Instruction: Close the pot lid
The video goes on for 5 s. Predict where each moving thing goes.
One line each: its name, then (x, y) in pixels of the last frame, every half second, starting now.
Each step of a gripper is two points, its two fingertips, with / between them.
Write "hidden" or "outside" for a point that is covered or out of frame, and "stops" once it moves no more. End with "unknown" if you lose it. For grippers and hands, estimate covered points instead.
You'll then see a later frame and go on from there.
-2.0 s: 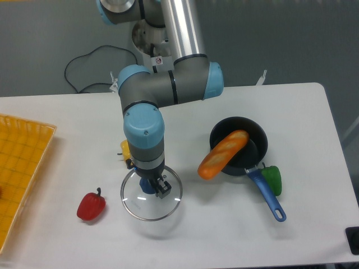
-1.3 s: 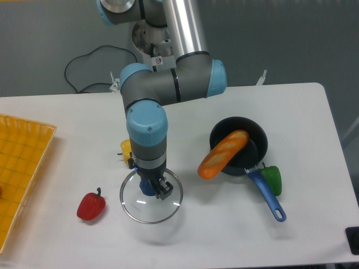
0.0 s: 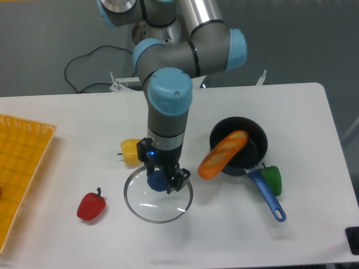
glass lid with blue knob: (158, 193) (168, 185) (178, 174) (189, 167) (200, 163) (209, 160) (215, 154) (220, 149) (223, 146) (227, 143) (226, 142)
gripper: (168, 190)/(152, 176) (179, 182)/(162, 169) (190, 171)/(174, 157) (202, 163)/(187, 149) (213, 161)/(199, 146) (222, 158)/(210, 142) (227, 149)/(217, 133) (230, 147)/(221, 132) (232, 144)/(224, 128) (239, 141)/(230, 126) (235, 140)/(227, 125)

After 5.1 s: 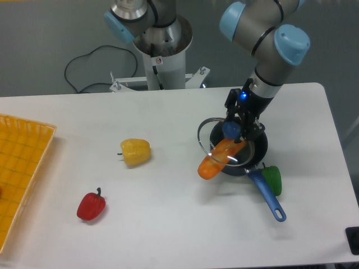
glass lid with blue knob: (226, 142) (227, 141) (227, 140) (227, 140) (228, 139) (229, 139) (230, 139) (231, 139) stops
gripper: (236, 140)/(227, 125) (239, 139)/(230, 125) (236, 139)/(228, 124) (238, 138)/(229, 123) (238, 137)/(230, 123) (239, 137)/(230, 123) (239, 137)/(231, 123) (241, 138)/(233, 123) (243, 138)/(234, 123) stops

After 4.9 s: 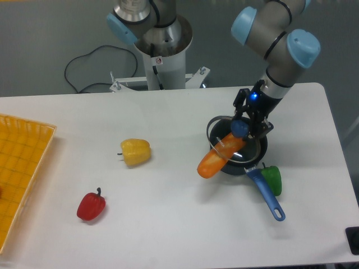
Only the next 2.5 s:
gripper: (244, 138)/(235, 123) (245, 139)/(236, 124) (246, 140)/(237, 126) (247, 140)/(239, 125) (252, 143)/(238, 119) (257, 141)/(241, 117)

